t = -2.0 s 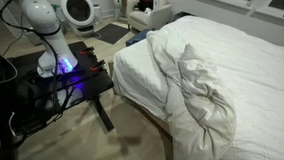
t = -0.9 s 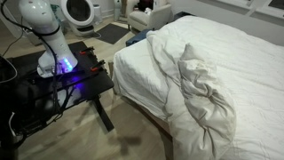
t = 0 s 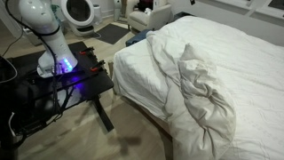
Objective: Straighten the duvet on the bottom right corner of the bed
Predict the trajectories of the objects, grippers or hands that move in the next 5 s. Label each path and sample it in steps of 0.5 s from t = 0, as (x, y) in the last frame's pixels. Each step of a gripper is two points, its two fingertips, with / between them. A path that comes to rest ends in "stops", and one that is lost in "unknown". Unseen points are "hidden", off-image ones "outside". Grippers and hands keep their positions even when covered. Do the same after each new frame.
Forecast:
white duvet: (219, 88) (219, 88) (219, 88) (219, 88) (219, 88) (219, 88) (219, 88) (219, 88) (218, 87) (215, 87) (208, 86)
gripper: (194, 3)/outside (201, 16)/(200, 10) (197, 33)/(198, 26) (194, 43)/(195, 37) (189, 50)/(192, 43) (188, 49)/(190, 43) (192, 49)/(192, 46) (187, 47)/(188, 46) (175, 26)/(175, 25) (155, 12)/(155, 11) (133, 4)/(132, 4)

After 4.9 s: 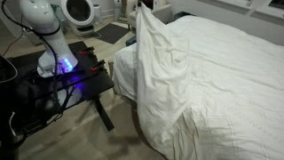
white duvet: (210, 86) (205, 85) (201, 83) (198, 82) (199, 83) stops
gripper: (139, 6)/(139, 5) (119, 3)/(118, 3) outside outside outside (85, 15)/(84, 14) (82, 28)/(81, 27) (74, 27)/(72, 26) (68, 26)/(66, 25) (68, 26)/(66, 25) (72, 29)/(71, 28)

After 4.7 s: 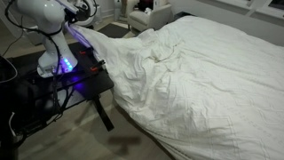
gripper: (68, 26)/(67, 25) (80, 32)/(78, 31) (89, 34)/(87, 34) (85, 37)/(83, 37) (79, 41)/(77, 41) (80, 40)/(77, 39) (84, 33)/(77, 31) (96, 31)/(88, 29) (106, 28)/(98, 27) (113, 25)/(106, 24) (116, 23)/(110, 23)

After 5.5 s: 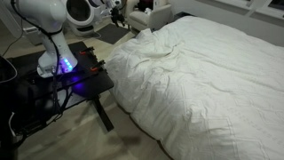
gripper: (124, 26)/(118, 26) (137, 30)/(130, 30) (143, 41)/(136, 39) (146, 41)/(139, 38) (144, 38)/(137, 34) (142, 37)/(137, 33) (133, 36)/(132, 35) (105, 31)/(105, 31) (101, 29)/(98, 28) (112, 24)/(107, 24) (119, 24)/(115, 27)

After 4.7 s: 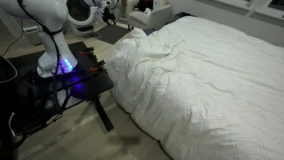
gripper: (115, 24)/(109, 25) (121, 24)/(117, 27) (128, 25)/(124, 29) (129, 26)/(124, 30) (133, 25)/(130, 28) (138, 29)/(135, 30) (140, 30)/(137, 30) (140, 35)/(137, 34) (138, 37)/(137, 37) (133, 37)/(132, 37) (128, 37)/(128, 37)

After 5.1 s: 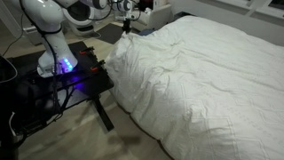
gripper: (126, 36)/(126, 36) (122, 32)/(122, 32) (122, 28)/(121, 27) (120, 27)/(119, 27) (118, 29)/(117, 29) (118, 30)/(117, 30) (119, 30)/(118, 30) (120, 30)/(119, 30) (115, 28)/(112, 27) (111, 25)/(104, 24) (113, 30)/(106, 29)

